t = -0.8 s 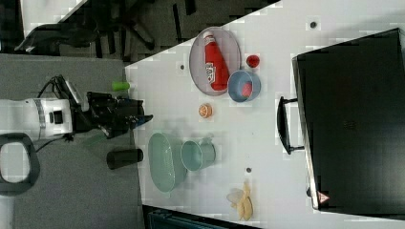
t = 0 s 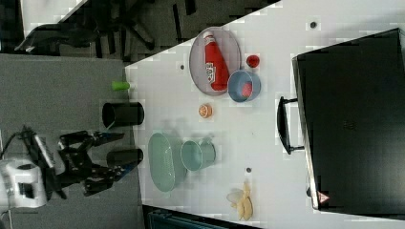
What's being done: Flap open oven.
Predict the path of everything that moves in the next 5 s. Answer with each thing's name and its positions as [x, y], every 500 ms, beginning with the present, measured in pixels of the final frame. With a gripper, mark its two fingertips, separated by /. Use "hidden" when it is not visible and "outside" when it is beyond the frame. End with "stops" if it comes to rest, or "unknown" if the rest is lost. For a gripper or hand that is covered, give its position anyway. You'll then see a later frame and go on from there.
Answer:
oven door with black handle: [299, 125] [299, 125] [299, 125] [299, 125] [299, 125] [299, 125] [298, 125] [296, 125] [289, 124] stops
black robot gripper: [139, 163]/[123, 135] [156, 157]/[148, 143] [185, 151]/[182, 147] [233, 144]/[229, 144] [282, 137]/[277, 141] [293, 132]/[285, 136] [300, 128]/[291, 131] [294, 127]/[287, 128] [279, 126]/[274, 126] [274, 126]/[270, 126] [274, 126]/[271, 127]

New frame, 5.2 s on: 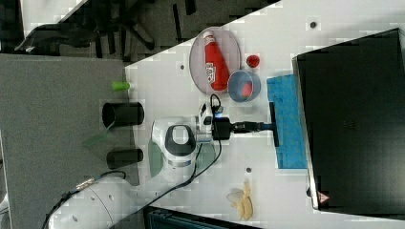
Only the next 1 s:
black robot gripper: [275, 127]/[271, 127] [238, 119]/[233, 120] [175, 125]/[172, 120]

